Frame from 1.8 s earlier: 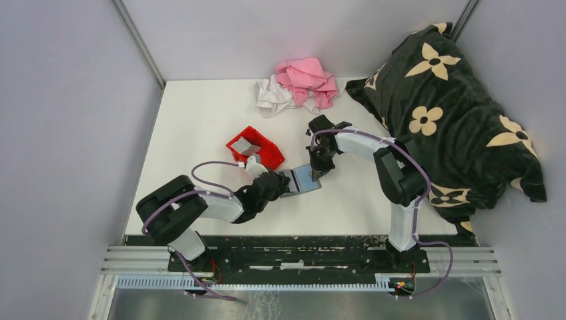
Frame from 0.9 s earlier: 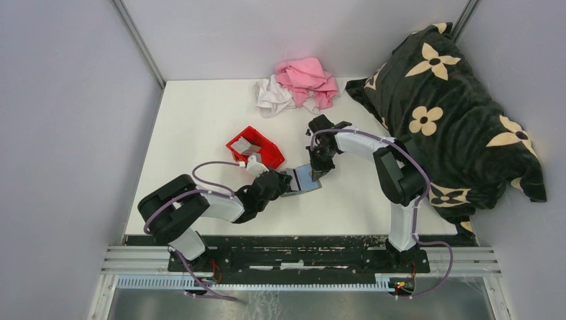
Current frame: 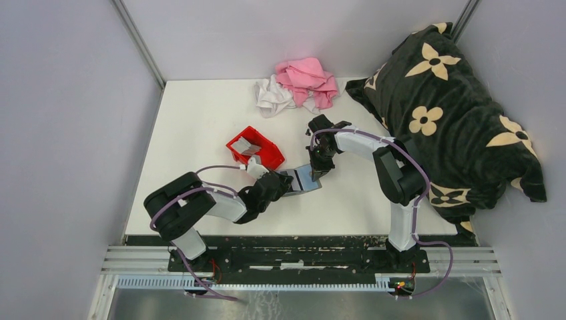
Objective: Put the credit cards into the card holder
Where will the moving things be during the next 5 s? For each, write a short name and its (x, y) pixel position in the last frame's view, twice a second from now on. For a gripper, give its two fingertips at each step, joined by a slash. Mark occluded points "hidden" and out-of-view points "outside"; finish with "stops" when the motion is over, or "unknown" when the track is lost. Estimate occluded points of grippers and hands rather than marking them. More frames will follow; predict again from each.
robot's left gripper: (292, 177)/(292, 177) (291, 178)/(291, 178) (291, 178)/(291, 178) (290, 178)/(290, 178) (291, 178)/(291, 178) (295, 180)/(295, 180) (299, 179)/(299, 179) (303, 178)/(305, 176) (302, 180)/(308, 177) (294, 183)/(302, 179) (293, 183)/(299, 181)

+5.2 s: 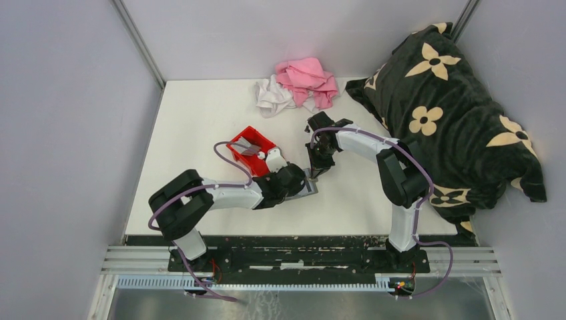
robot's left gripper: (294, 182)/(299, 180) (293, 178)/(298, 176) (256, 166)/(266, 158) (226, 172)/(234, 161) (224, 171)/(231, 159) (223, 171)/(229, 159) (226, 169)/(232, 157) (228, 169)/(234, 157) (229, 166)/(236, 154) (230, 165)/(237, 153) (229, 161)/(236, 149)
robot's right gripper: (312, 176)/(313, 176) (311, 177)/(313, 177) (292, 152)/(300, 150) (254, 139)/(261, 135) (245, 137)/(254, 133) (241, 141)/(250, 136) (240, 143)/(248, 138) (243, 142)/(249, 139) (247, 141)/(251, 139) (252, 142)/(255, 141) (258, 137)/(258, 137)

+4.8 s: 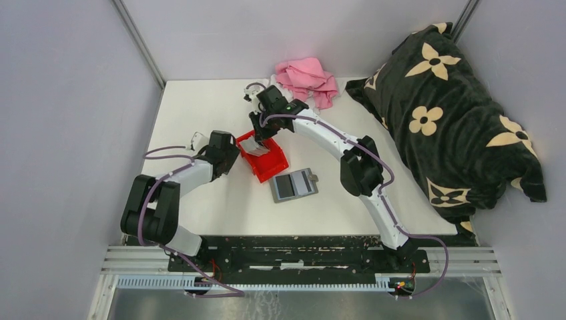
black card: (259, 141) (264, 139) (281, 152) (296, 181) (298, 190) (294, 190) (295, 187) (298, 181) (298, 174) stops
robot's left gripper: (230, 162)/(237, 150) (226, 155)/(233, 143) (233, 147)/(242, 139) (275, 169)/(283, 168) (286, 179)/(291, 180) (291, 187)/(295, 187) (295, 186)/(295, 186) (297, 179)/(297, 179) (300, 171)/(300, 171) (298, 167)/(298, 167) (286, 176)/(290, 172)
robot's right gripper: (256, 140)/(257, 139) (263, 133)/(263, 133) (280, 140)/(280, 140) (303, 173)/(303, 173) (304, 181)/(304, 181) (299, 179)/(299, 179) (297, 175)/(299, 176) (302, 173)/(307, 174) stops

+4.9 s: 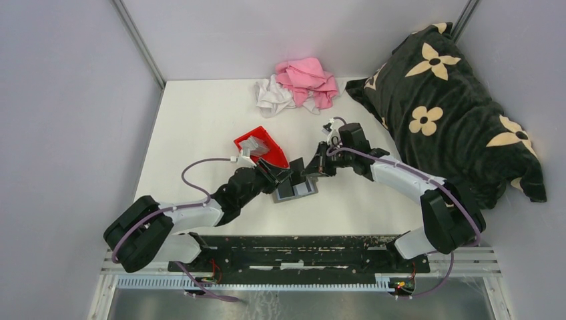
black card: (297, 171) (298, 177) (308, 179) (316, 178) (315, 175) stops
robot's left gripper: (287, 175)/(291, 170) (283, 183)/(289, 180) (282, 189)/(287, 187) stops
robot's right gripper: (302, 174)/(302, 174) (301, 179)/(301, 179) (311, 182)/(311, 182) (318, 178)/(318, 178) stops

